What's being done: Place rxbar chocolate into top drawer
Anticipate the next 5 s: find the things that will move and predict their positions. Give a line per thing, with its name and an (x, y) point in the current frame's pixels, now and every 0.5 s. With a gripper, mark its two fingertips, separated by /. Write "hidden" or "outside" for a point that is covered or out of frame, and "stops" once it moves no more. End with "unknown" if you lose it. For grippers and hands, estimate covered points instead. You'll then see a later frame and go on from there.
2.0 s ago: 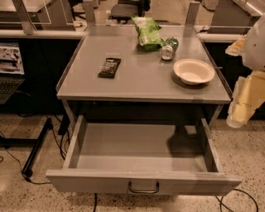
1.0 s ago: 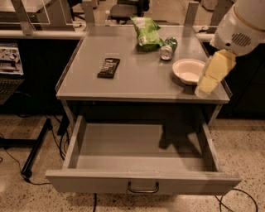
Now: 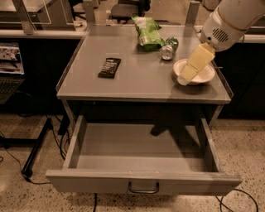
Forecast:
robot gripper: (182, 82)/(203, 37) (160, 65)/(184, 32) (141, 55)/(166, 28) (131, 48)/(156, 25) (128, 48)/(155, 27) (118, 53)/(148, 35) (103, 65)/(132, 43) (94, 76)/(119, 49) (95, 79)/(118, 51) (90, 79)/(113, 52) (86, 78)/(109, 53)

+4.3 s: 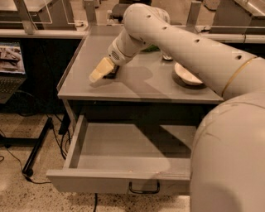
black rxbar chocolate bar: (110, 68) (110, 68) (109, 68) (109, 69) (109, 71) (109, 76) (109, 79) (109, 79) (109, 78) (110, 77) (111, 75)
robot gripper: (92, 79)/(115, 52) (87, 79)/(111, 53) (86, 80)/(109, 55) (87, 82)/(109, 57) (88, 81)/(106, 62) (89, 78)/(99, 69) (90, 77)/(95, 72) (90, 77)/(95, 72) (92, 75)/(97, 71) (95, 72)/(99, 68) (94, 66)/(98, 64)

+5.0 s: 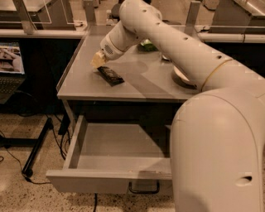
black rxbar chocolate bar: (111, 75) (111, 72) (115, 70) (121, 70) (124, 73) (126, 75) (128, 78) (131, 91) (136, 112) (141, 128) (147, 140)
robot gripper: (94, 66)/(98, 64) (94, 64)/(97, 62) (100, 59)/(103, 57) (110, 57)/(113, 55) (115, 58)/(117, 56) (117, 60)/(119, 58) (118, 63)/(121, 61) (121, 74)/(123, 71) (128, 93)/(129, 89) (135, 111)/(134, 106) (141, 123)/(141, 119)

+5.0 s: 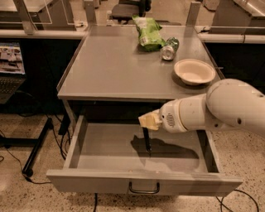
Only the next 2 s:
black rxbar chocolate bar: (147, 140) (154, 151) (153, 155) (148, 156) (144, 157)
robot gripper: (141, 123)/(141, 119) (151, 134)/(151, 129) (151, 138)/(156, 133) (147, 138)/(160, 133) (144, 139)/(164, 133)

